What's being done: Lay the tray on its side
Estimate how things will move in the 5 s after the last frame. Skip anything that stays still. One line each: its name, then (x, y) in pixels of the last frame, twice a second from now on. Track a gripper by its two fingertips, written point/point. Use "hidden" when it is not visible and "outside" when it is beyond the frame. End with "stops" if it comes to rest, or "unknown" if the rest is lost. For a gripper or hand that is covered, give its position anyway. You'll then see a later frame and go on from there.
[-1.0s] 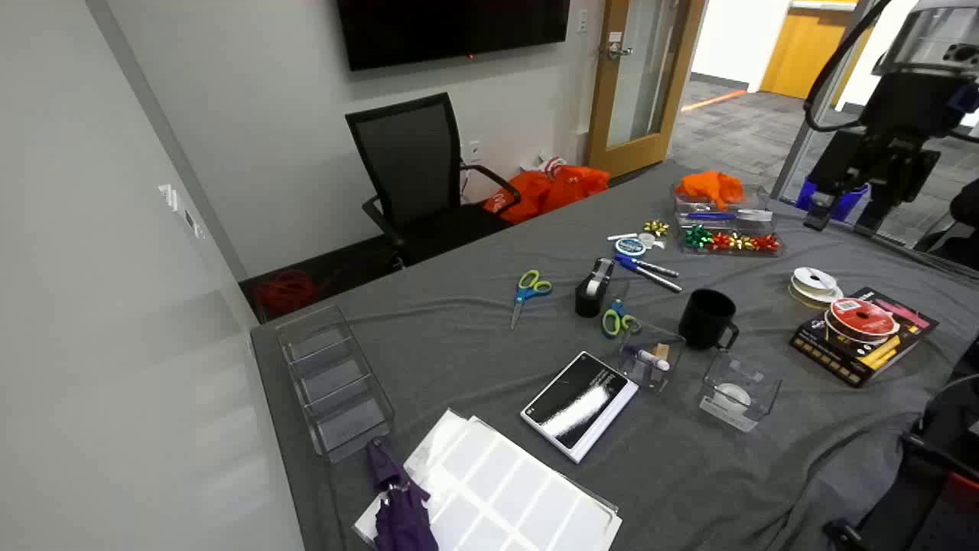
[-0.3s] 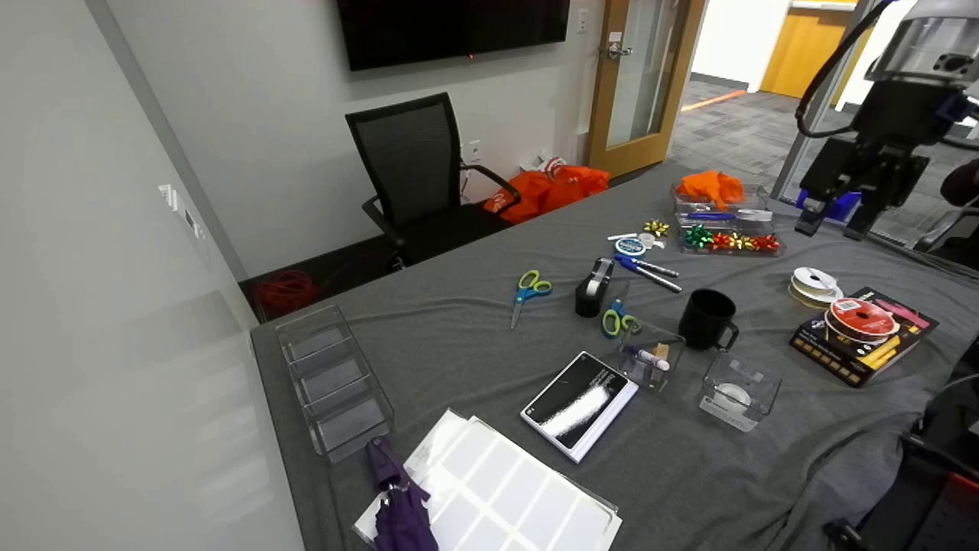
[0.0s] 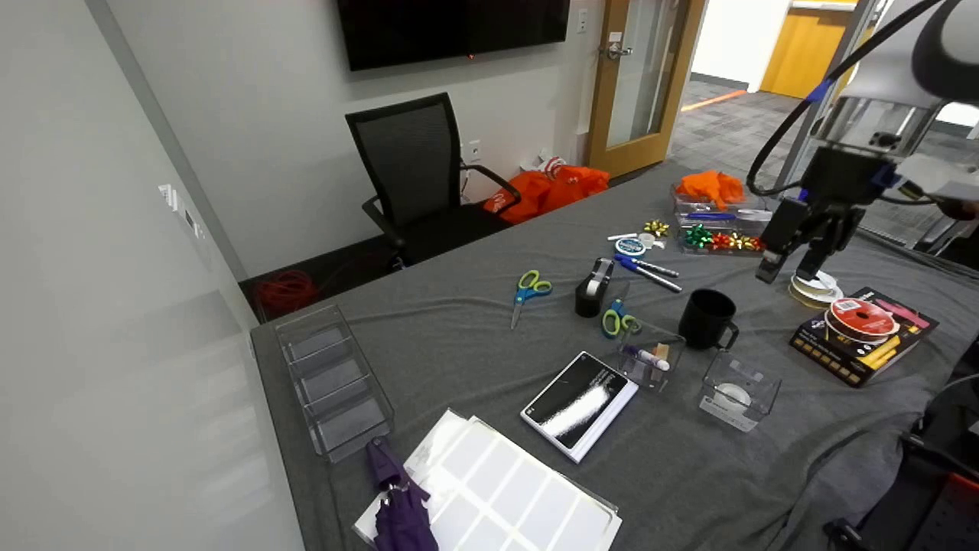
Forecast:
clear plastic tray with white label: (739, 393) (739, 393) (739, 393) (739, 393) (739, 393) (739, 393) (739, 393) (739, 396) (734, 411) (720, 424) (688, 435)
small white roll: (733, 398) (733, 398) (733, 398) (733, 398) (733, 398) (733, 398) (733, 398) (734, 402) (733, 420) (733, 432) hidden
gripper: (803, 271)/(768, 274) (775, 333)/(753, 342) (776, 362)/(759, 382) (762, 381)/(751, 411) (756, 379)/(744, 410) (733, 379)/(715, 412) (726, 391)/(711, 414) (714, 393)/(711, 398) (712, 397)/(711, 399) (694, 415)/(693, 416) (663, 410)/(662, 410)

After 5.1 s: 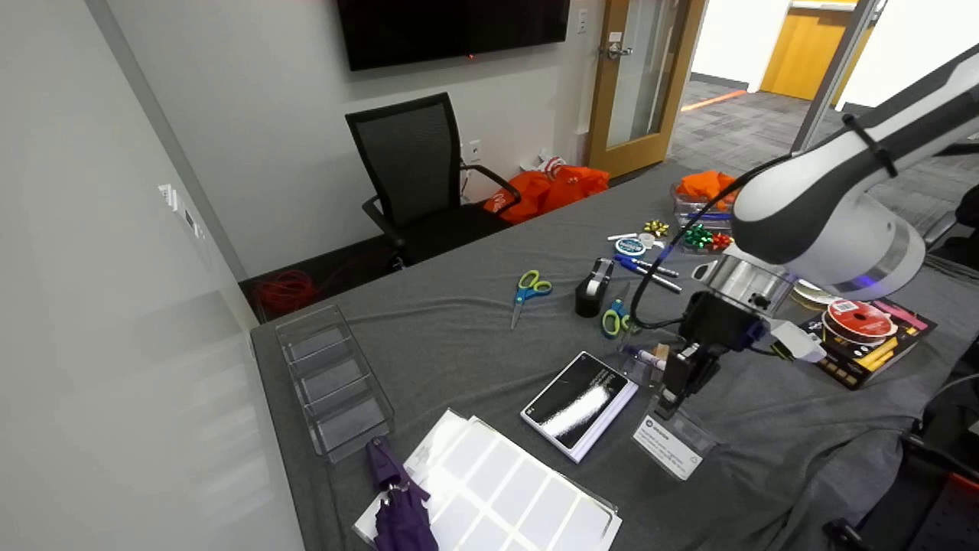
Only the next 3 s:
clear plastic tray with white label: (679, 438) (710, 430) (727, 413) stops
gripper: (663, 412)/(663, 412) (698, 402)/(698, 402) (719, 383)/(719, 383) (724, 379)/(724, 379) (718, 393)/(717, 393) (730, 395)/(724, 397) (748, 366)/(734, 378)

